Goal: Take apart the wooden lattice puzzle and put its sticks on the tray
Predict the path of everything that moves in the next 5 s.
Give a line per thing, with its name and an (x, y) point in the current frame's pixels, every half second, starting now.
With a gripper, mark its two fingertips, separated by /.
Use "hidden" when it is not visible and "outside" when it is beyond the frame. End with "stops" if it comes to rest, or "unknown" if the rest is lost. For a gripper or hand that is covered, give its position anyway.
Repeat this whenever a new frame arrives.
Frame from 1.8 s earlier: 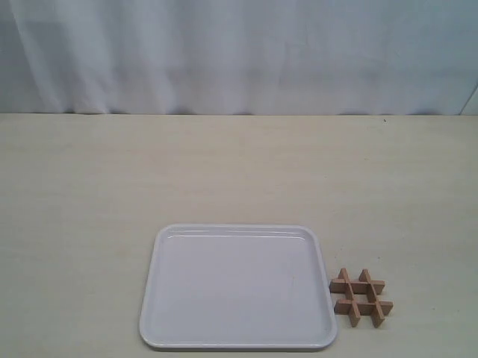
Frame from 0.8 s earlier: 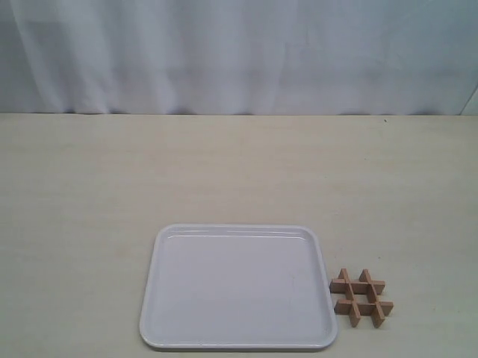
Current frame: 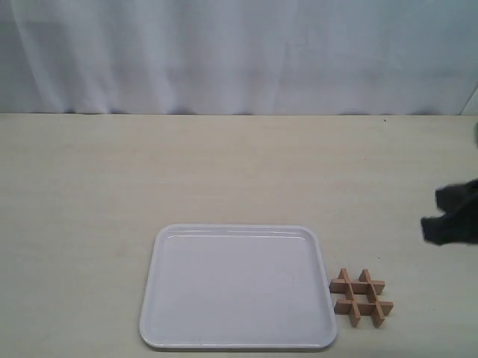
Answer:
white tray: (238, 286) (238, 286) (238, 286) (238, 286) (238, 286) (238, 286) (238, 286) (230, 287) (218, 287) stops
notched wooden stick: (371, 298) (371, 298) (371, 298) (371, 298) (371, 298) (371, 298) (371, 298) (368, 296) (365, 288) (343, 252) (256, 223)
notched wooden stick: (357, 286) (357, 286) (357, 286) (357, 286) (357, 286) (357, 286) (357, 286) (352, 287) (344, 287) stops
robot's right gripper: (443, 197)/(447, 196) (405, 328)/(408, 326) (374, 330)/(402, 321) (369, 322)/(397, 315) (367, 323)/(394, 316) (367, 324)/(390, 318) (365, 325)/(387, 319) (372, 324)/(377, 322) (370, 317)/(374, 316) (375, 289)/(380, 287) (240, 242)/(244, 239)

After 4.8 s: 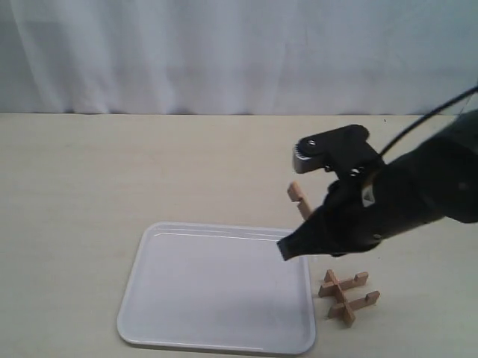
notched wooden stick: (308, 211) (178, 240) (183, 257) stops
notched wooden stick: (340, 298) (340, 298) (340, 298) (340, 298) (340, 298) (339, 298) (335, 297) (334, 279) (332, 226) (249, 238) (209, 262)
notched wooden stick: (354, 305) (354, 305) (354, 305) (354, 305) (354, 305) (353, 305) (349, 304) (347, 300) stops
notched wooden stick: (344, 285) (344, 285) (344, 285) (344, 285) (344, 285) (343, 285) (339, 285) (335, 281) stops
robot's right gripper: (321, 243)/(325, 241) (190, 262)/(195, 260) (187, 278)/(204, 266) (199, 238)/(228, 217) (349, 307)/(380, 289) (341, 337)/(368, 326) (345, 333)/(353, 329) (346, 318)/(350, 316) (340, 261)/(344, 259) (262, 271)/(266, 268) (223, 290)/(227, 288)

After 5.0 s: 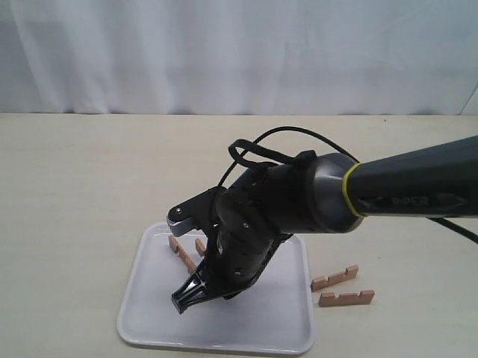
notched wooden stick: (347, 298) (347, 298) (347, 298) (347, 298) (347, 298) (347, 298) (346, 299) (341, 296) (330, 289) (280, 272) (240, 258)
robot's right gripper: (223, 290)/(227, 288) (213, 293)/(232, 280) (250, 241)/(278, 219) (373, 288)/(398, 270) (360, 311)/(389, 279) (362, 313)/(380, 271) (352, 324)/(368, 282) (356, 327)/(363, 306) (352, 310)/(353, 305) (253, 263)/(256, 260) (247, 277)/(252, 274)

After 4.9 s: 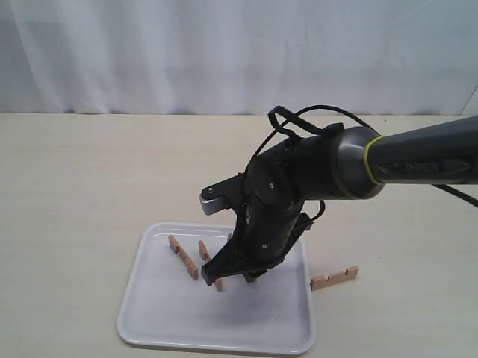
notched wooden stick: (335, 278) (335, 278) (335, 278) (335, 278) (335, 279) (331, 279) (303, 258) (272, 246) (269, 264) (263, 260) (263, 260)
robot's right gripper: (248, 276)/(252, 273) (232, 256)/(262, 238) (282, 260)/(305, 231) (339, 283)/(347, 248) (333, 304)/(332, 269) (333, 295)/(333, 290) (300, 267)/(301, 262) (253, 244)/(257, 240) (262, 264)/(266, 261) (246, 256)/(268, 244) (282, 230)/(285, 228)

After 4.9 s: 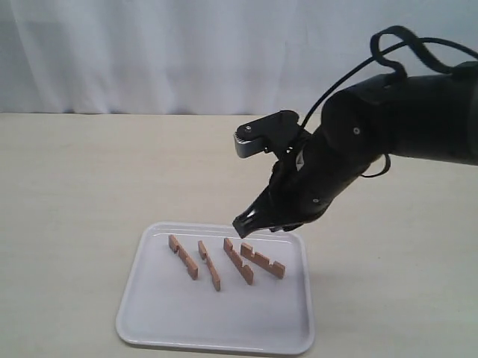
robot's right gripper: (269, 225)/(276, 222) (395, 246)/(398, 245) outside outside outside outside outside outside stops

